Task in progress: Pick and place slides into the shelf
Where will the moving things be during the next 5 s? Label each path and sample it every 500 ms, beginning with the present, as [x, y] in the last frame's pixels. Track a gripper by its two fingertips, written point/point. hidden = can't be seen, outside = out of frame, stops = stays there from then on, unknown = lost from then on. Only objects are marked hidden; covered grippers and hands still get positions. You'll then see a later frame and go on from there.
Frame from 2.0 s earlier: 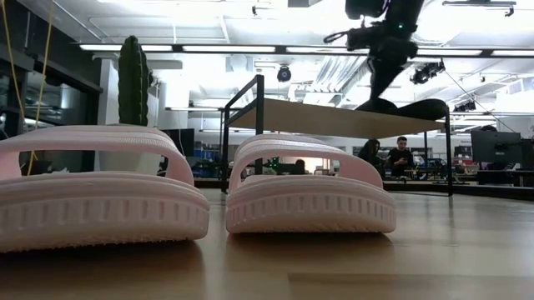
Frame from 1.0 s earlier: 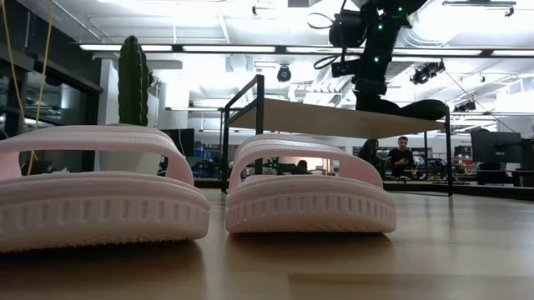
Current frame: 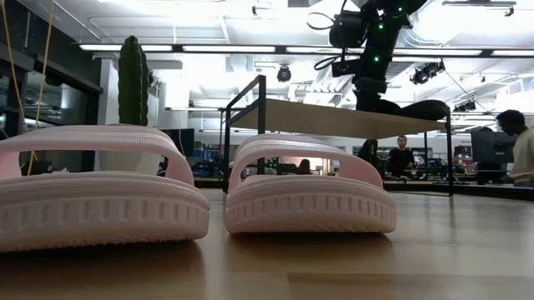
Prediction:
robot's left gripper: outside outside outside outside outside [62, 43]/[50, 14] [23, 111]/[10, 80] [2, 125]/outside outside outside outside
robot's right gripper: [356, 121]/[356, 121] [342, 115]/[342, 115] [331, 93]/[331, 93] [324, 49]/[324, 49] outside outside outside outside outside stops

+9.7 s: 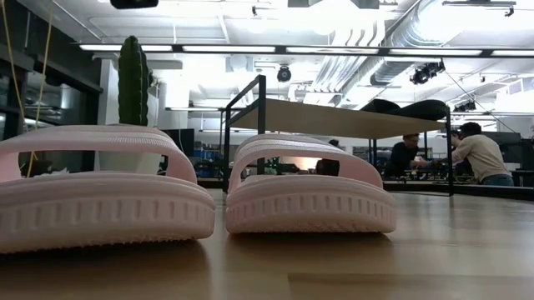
black slide sandal: hidden hidden hidden hidden hidden hidden hidden hidden [212, 2] [233, 5] [276, 18]

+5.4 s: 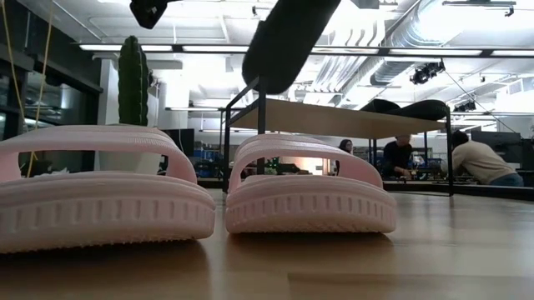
black slide sandal: [402, 112] [402, 112] [402, 112] [402, 112] [402, 112] [402, 112] [402, 112] [400, 111] [395, 111] [390, 110] [390, 110]
black slide sandal: [290, 32] [318, 42] [342, 46] [364, 48] [387, 49] [394, 62] [394, 72] [392, 74] [386, 80] [380, 87] [379, 89]
robot's right gripper: outside [343, 8]/[342, 6] [371, 18]/[370, 18] outside [423, 8]/[421, 7] [426, 42]/[424, 39] [427, 55]/[426, 52] [422, 60]/[422, 57] [406, 70]/[405, 67] [397, 83]/[395, 81] [403, 81]/[401, 78]

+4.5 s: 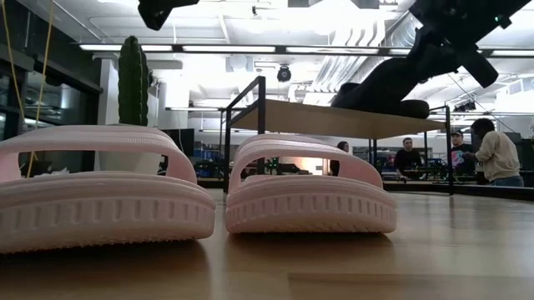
black slide sandal: [380, 87] [379, 89] [379, 92] [379, 95] stops
robot's right gripper: [397, 83]/[395, 81] [403, 81]/[401, 78] [410, 90]/[405, 82] [408, 93]/[399, 86] [412, 97]/[401, 96] [410, 78]/[399, 82] [394, 57]/[389, 59] [380, 61]/[380, 62] [368, 96]/[368, 96] [363, 102]/[363, 102] [359, 100]/[359, 100]

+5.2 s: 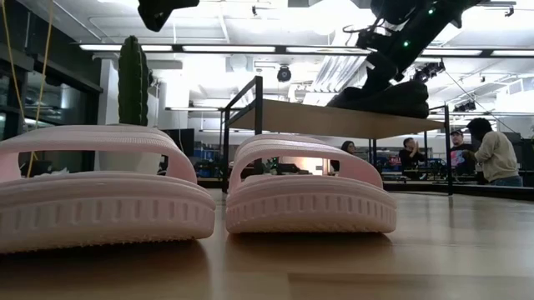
robot's left gripper: outside outside outside outside outside outside outside outside [195, 10]/outside [166, 29]/outside [122, 37]/outside
robot's right gripper: [356, 102]/[356, 102] [350, 113]/[350, 113] [355, 113]/[355, 113] [358, 113]/[358, 113] [357, 107]/[357, 107] [355, 88]/[355, 88] [350, 70]/[350, 70] [347, 30]/[347, 30] outside [360, 21]/[360, 21] outside

